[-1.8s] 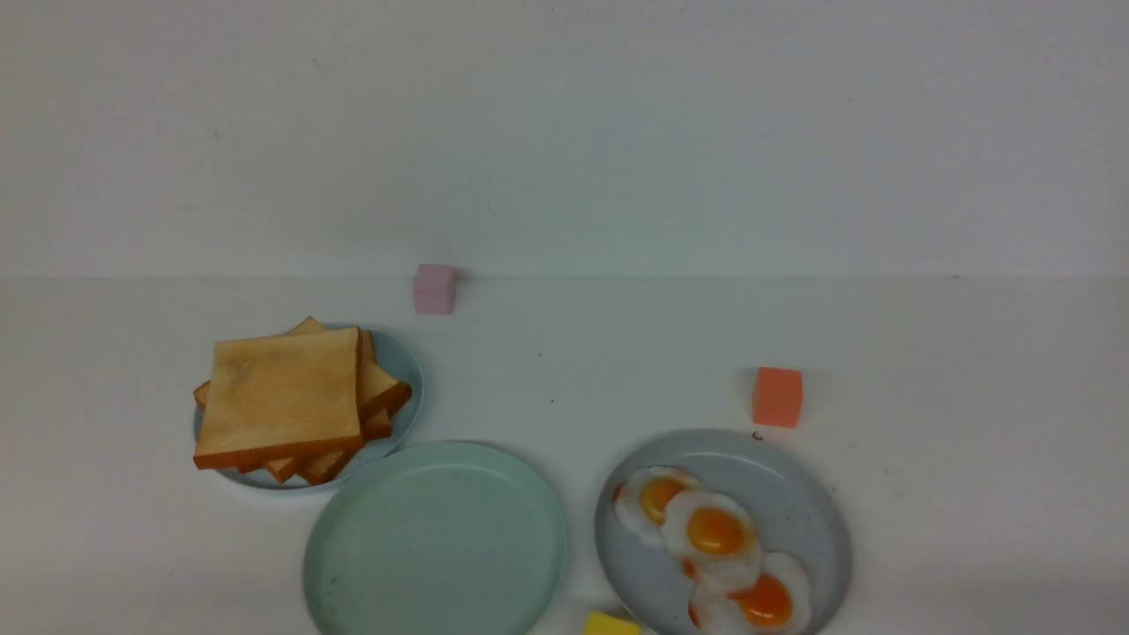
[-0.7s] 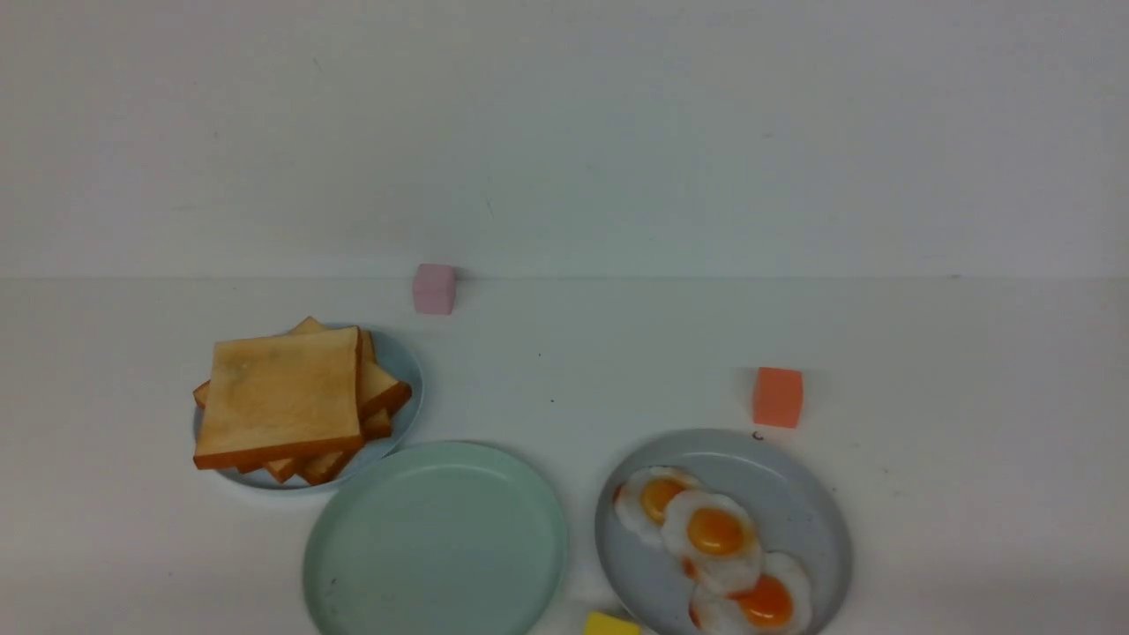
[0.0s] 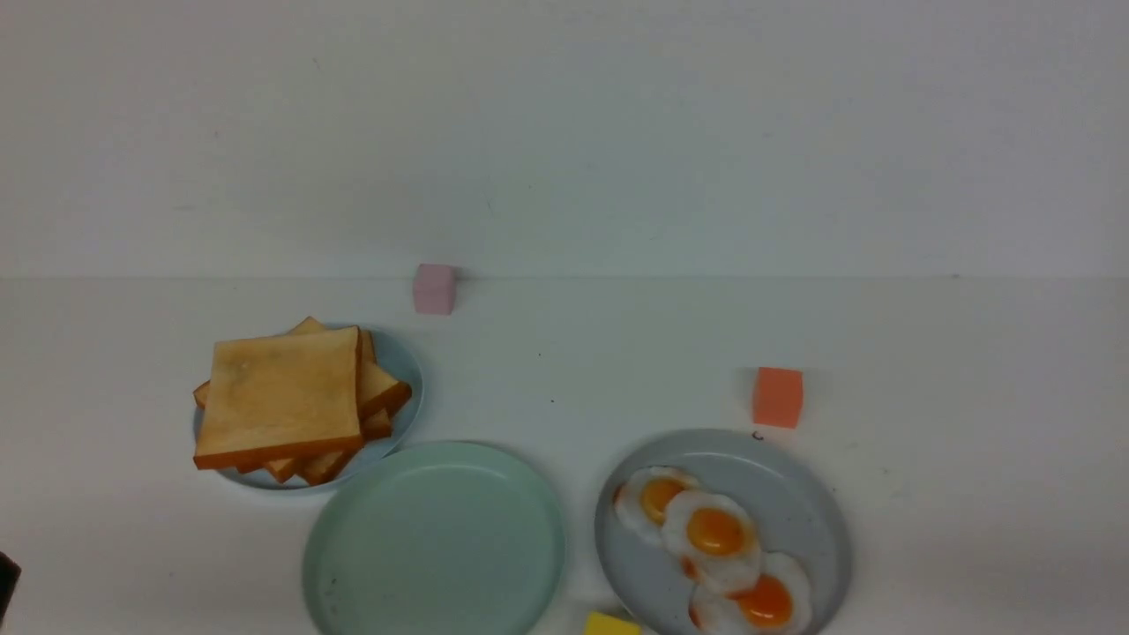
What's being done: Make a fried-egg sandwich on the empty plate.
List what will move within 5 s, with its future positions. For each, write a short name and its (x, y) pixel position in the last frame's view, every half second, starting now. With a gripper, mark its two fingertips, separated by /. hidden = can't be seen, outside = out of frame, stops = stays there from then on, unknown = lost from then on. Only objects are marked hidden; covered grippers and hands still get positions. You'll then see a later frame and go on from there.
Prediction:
toast slice: (279, 399) (279, 399) (279, 399) (279, 399) (281, 397) (286, 395) (290, 387) (345, 407) (427, 488) (433, 524) (434, 526)
robot's left gripper: outside outside outside/(5, 368) (157, 437)/(198, 417) (173, 392)/(223, 362) (196, 451)/(243, 435) (228, 446)/(239, 443) (282, 422)/(287, 420) (351, 532)/(357, 531) (340, 592)/(388, 581) (269, 539)/(344, 537)
robot's right gripper: outside outside outside (964, 615)/(999, 610) outside outside outside outside outside/(940, 620) (834, 503)/(885, 486) (756, 529)/(806, 504)

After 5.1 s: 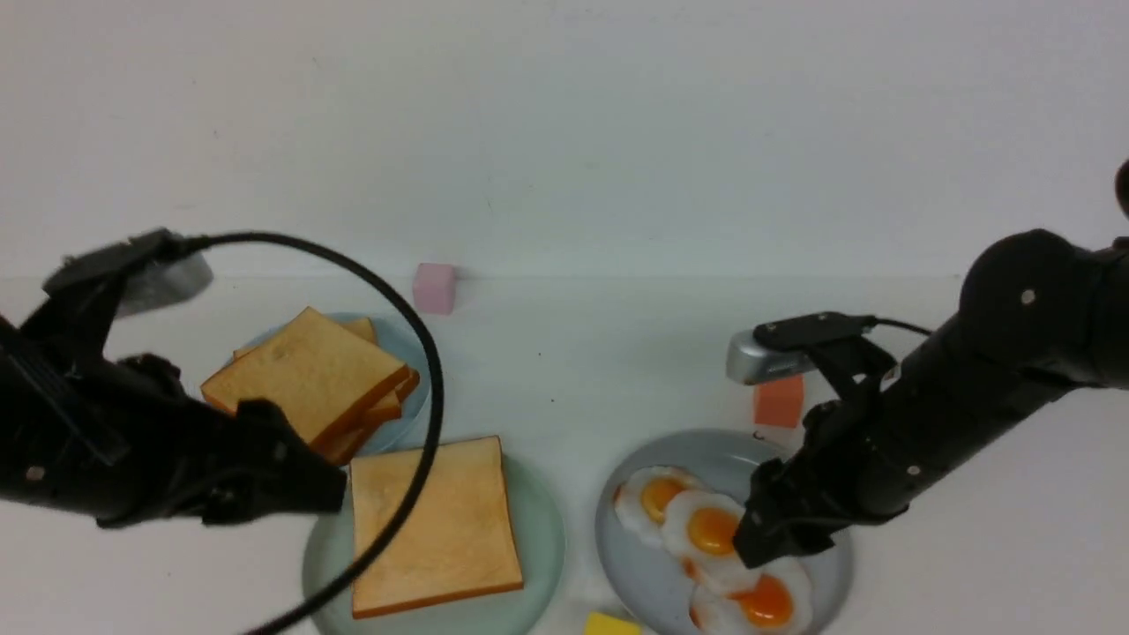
toast slice: (434, 526) (434, 526) (434, 526) (437, 529) (429, 545) (428, 546) (434, 552) stops
fried egg: (711, 538) (711, 538) (711, 538) (711, 538) (711, 538) (711, 538) (711, 538) (704, 540) (677, 497) (559, 497) (434, 534)
robot's left gripper: (261, 498)/(334, 494) (340, 510)/(348, 507) (334, 538)/(382, 524) (371, 540)/(379, 538) (367, 551)/(374, 549) (350, 552)/(369, 548) (350, 495)/(397, 485) (365, 463)/(393, 460) (321, 541)/(339, 551) outside (166, 630)/outside
robot's right gripper: (744, 551)/(792, 528) (725, 556)/(772, 536) (718, 556)/(765, 538) (713, 560)/(761, 545) (754, 519)/(804, 513) (752, 515)/(797, 503) (738, 509)/(779, 506) (720, 518)/(745, 522) (730, 497)/(735, 498) (517, 432)/(523, 432) (453, 495)/(491, 490)

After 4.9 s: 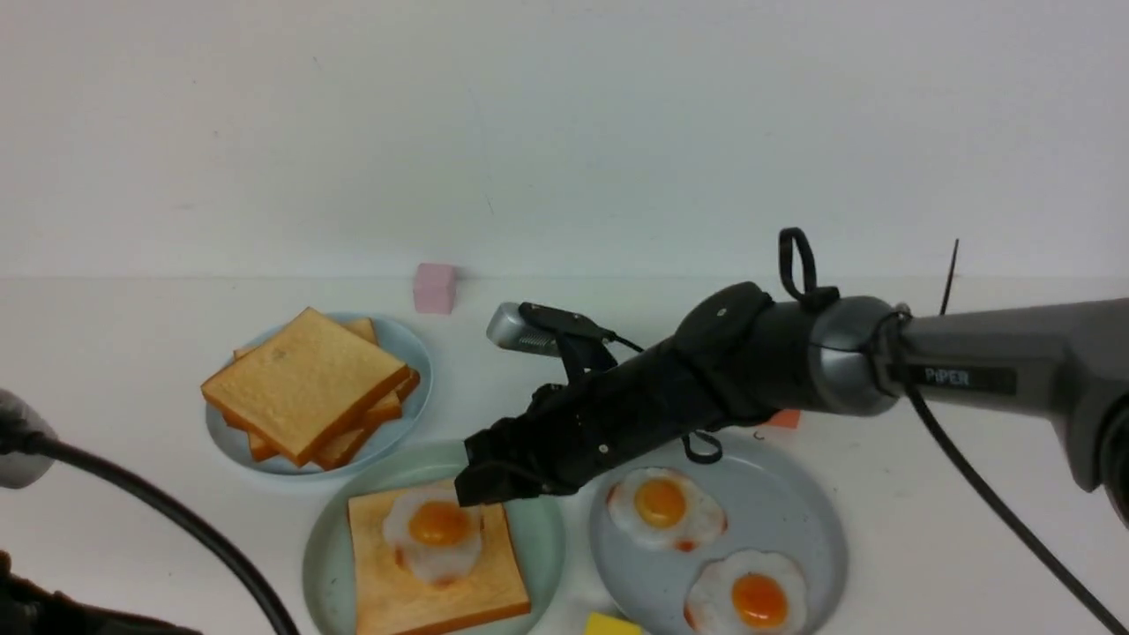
toast slice: (307, 383) (307, 383) (307, 383) (308, 382) (311, 380) (319, 375) (328, 373) (334, 379) (397, 415) (434, 486) (426, 529)
robot's left gripper: outside (142, 541)/(175, 541) (204, 394)/(234, 370) (190, 427)/(228, 394) (210, 415)/(244, 384) (238, 396)/(268, 365) (252, 402)/(282, 371) (244, 400)/(270, 378) (266, 306)/(268, 305) (354, 481)/(356, 481) (356, 502)/(359, 501)
robot's right gripper: (459, 493)/(479, 492) (540, 378)/(609, 356) (757, 365)/(832, 335) (780, 419)/(849, 376) (796, 415)/(865, 367) (797, 415)/(866, 368) (793, 418)/(861, 372) (786, 419)/(855, 374) (786, 437)/(854, 393) (794, 495)/(847, 445) (824, 501)/(824, 501)

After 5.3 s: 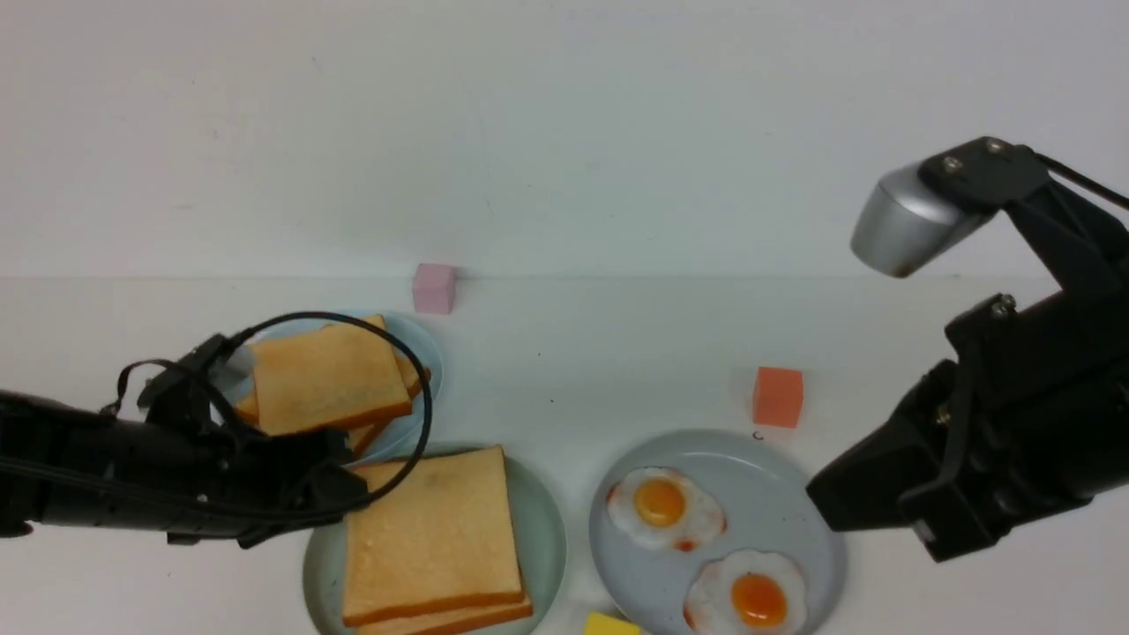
robot's left gripper: (345, 504)/(365, 493) (258, 438)/(311, 431) outside outside outside outside outside stops
robot's right gripper: (823, 501)/(825, 498) (992, 368)/(1004, 355) outside outside outside outside outside outside outside outside outside

